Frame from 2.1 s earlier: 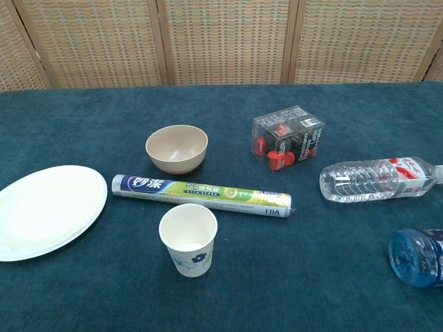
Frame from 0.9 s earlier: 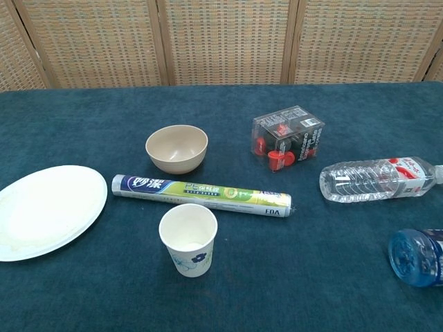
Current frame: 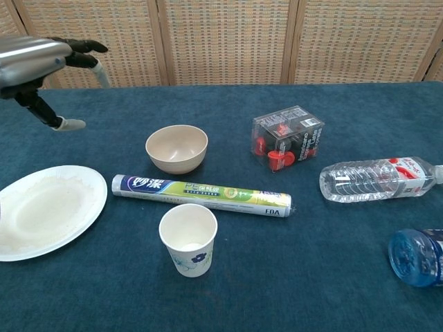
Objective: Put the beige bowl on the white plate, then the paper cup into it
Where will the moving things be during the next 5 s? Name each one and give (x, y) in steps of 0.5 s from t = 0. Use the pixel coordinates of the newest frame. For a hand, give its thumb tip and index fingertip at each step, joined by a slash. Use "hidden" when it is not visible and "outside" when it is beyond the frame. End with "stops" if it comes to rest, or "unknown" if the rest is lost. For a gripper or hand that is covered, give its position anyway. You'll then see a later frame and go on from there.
beige bowl: (176, 149) (176, 149) (176, 149) (175, 146) (164, 131) (116, 124) (39, 157) (31, 187) (37, 193) stops
five-fingered robot hand: (84, 124)/(107, 86) (123, 153)/(141, 129) (140, 163)/(154, 143) (152, 165)/(160, 153) (147, 153)/(146, 147) (93, 151)/(91, 145) (10, 189)/(8, 181) (6, 216)/(4, 208) (11, 225)/(22, 206) (4, 218)/(41, 176) (5, 181)/(50, 120)

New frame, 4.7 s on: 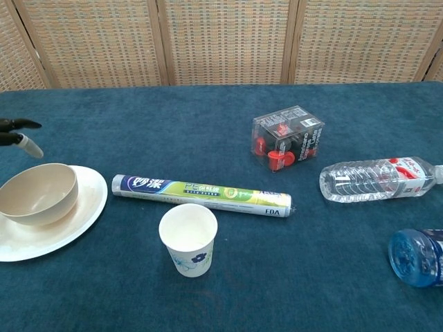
floral paper cup: (189, 239) (189, 239) (189, 239) (189, 239) (186, 232) (157, 189) (82, 126) (29, 138) (15, 165) (24, 182) (30, 187)
five-fingered robot hand: (0, 203)/(42, 156) (8, 166)/(55, 97) (78, 207)/(116, 157) (140, 241)/(168, 208) (163, 241)/(179, 220) (142, 210)/(141, 204) (68, 147)/(65, 138) (16, 158)/(14, 149) (0, 184)/(0, 176) (5, 195)/(8, 188) (6, 185)/(25, 165)

